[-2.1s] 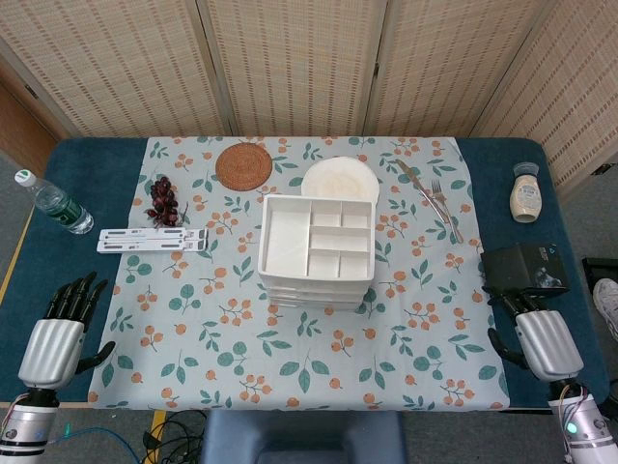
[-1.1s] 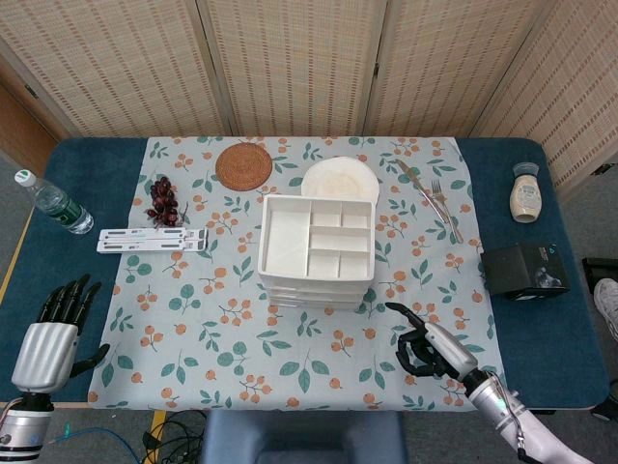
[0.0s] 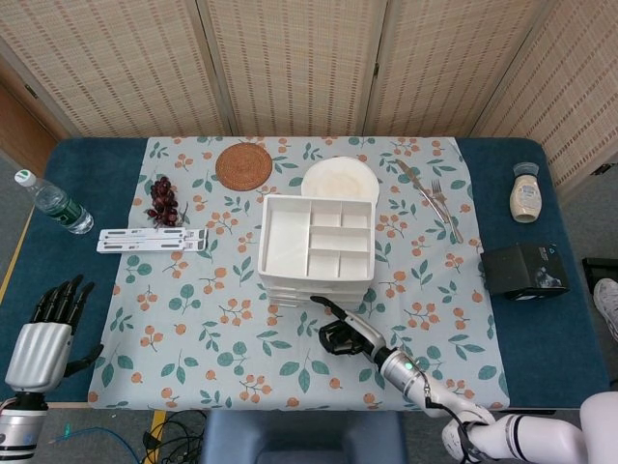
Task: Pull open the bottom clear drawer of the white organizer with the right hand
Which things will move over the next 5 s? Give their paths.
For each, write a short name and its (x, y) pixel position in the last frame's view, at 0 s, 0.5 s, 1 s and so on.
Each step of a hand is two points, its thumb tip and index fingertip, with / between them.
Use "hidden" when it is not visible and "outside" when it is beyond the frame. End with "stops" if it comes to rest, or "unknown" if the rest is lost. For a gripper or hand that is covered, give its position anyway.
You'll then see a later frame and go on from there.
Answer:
left robot hand: (101, 345)/(93, 283) (101, 345)/(92, 283) (100, 346)/(92, 284) (101, 346)/(93, 284) (103, 346)/(94, 284) (104, 347)/(96, 285) (106, 347)/(99, 285) (109, 346)/(104, 284) (115, 345)/(110, 283) stops
right robot hand: (322, 332)/(311, 298) (313, 327)/(303, 296) (310, 327)/(300, 296) (310, 328)/(296, 301) (310, 333)/(296, 306) (312, 338)/(298, 310) (313, 349)/(301, 313) (323, 363)/(309, 323) (348, 363)/(331, 320) (364, 347)/(348, 302) (358, 343)/(341, 301)

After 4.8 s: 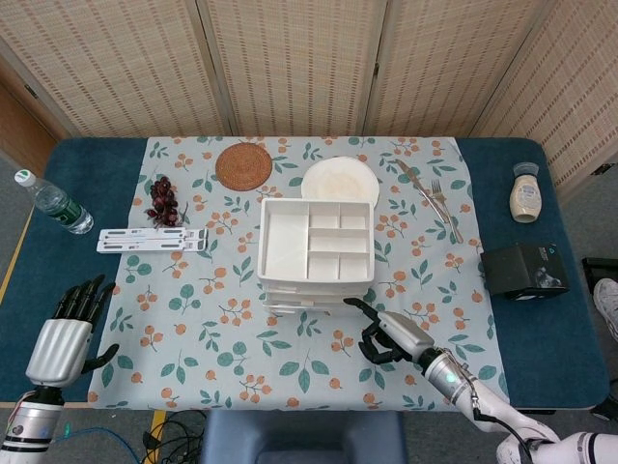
clear plastic drawer: (314, 286) (314, 286) (312, 298) (311, 311) (310, 320) (310, 326) stops
small white block: hidden hidden (304, 314) (303, 329) (303, 338) (303, 344) stops
left robot hand: (117, 345)/(114, 283) (117, 346)/(114, 284) (117, 347)/(114, 285) (117, 347)/(114, 285) (118, 348)/(115, 286) (118, 348)/(117, 286) (118, 348)/(117, 286) (117, 349)/(115, 287) (114, 349)/(111, 288) (111, 350)/(106, 288) (109, 351)/(103, 289)
right robot hand: (360, 343)/(344, 301) (354, 343)/(338, 302) (352, 355)/(332, 321) (352, 364)/(332, 336) (354, 372)/(333, 347) (356, 380)/(334, 354) (361, 379)/(339, 354) (352, 362)/(328, 337) (336, 348)/(308, 324) (319, 341)/(286, 319) (310, 343)/(275, 323)

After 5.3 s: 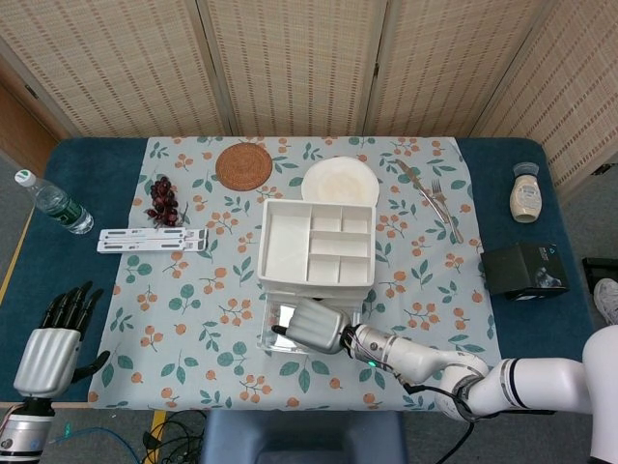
small white block: hidden hidden hidden hidden hidden hidden hidden hidden hidden (318, 343) (363, 349)
left robot hand: (108, 352)/(102, 290) (106, 352)/(99, 290) (107, 352)/(100, 290) (106, 351)/(100, 289) (107, 351)/(101, 289) (108, 352)/(103, 290) (110, 352)/(104, 290) (110, 352)/(104, 290) (112, 350)/(107, 288) (114, 349)/(111, 287) (120, 349)/(117, 287)
right robot hand: (304, 345)/(273, 329) (302, 346)/(275, 334) (303, 347)/(281, 336) (301, 347)/(280, 338) (302, 348)/(284, 340) (301, 347)/(286, 339) (301, 347)/(289, 339) (300, 346)/(287, 338) (296, 342)/(281, 334) (320, 346)/(298, 331) (370, 355)/(349, 336)

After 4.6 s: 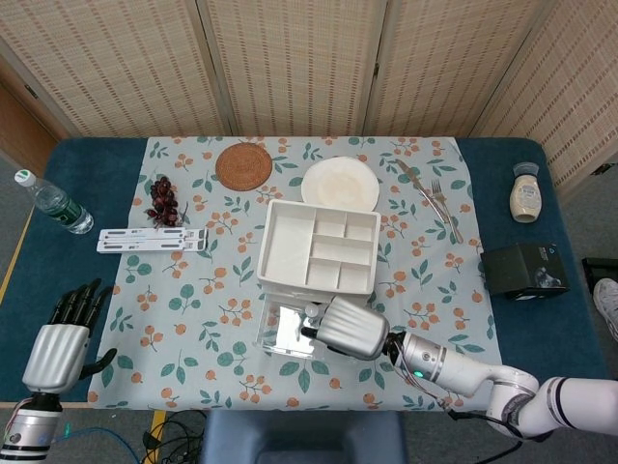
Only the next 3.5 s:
small white block: (318, 343) (375, 351) (374, 345) stops
right robot hand: (326, 347)/(302, 331) (380, 357)/(361, 337) (380, 351)/(366, 335) (380, 348)/(368, 334) (379, 348)/(369, 334) (379, 348)/(363, 324) (397, 337)/(376, 308) (455, 322)/(444, 294)

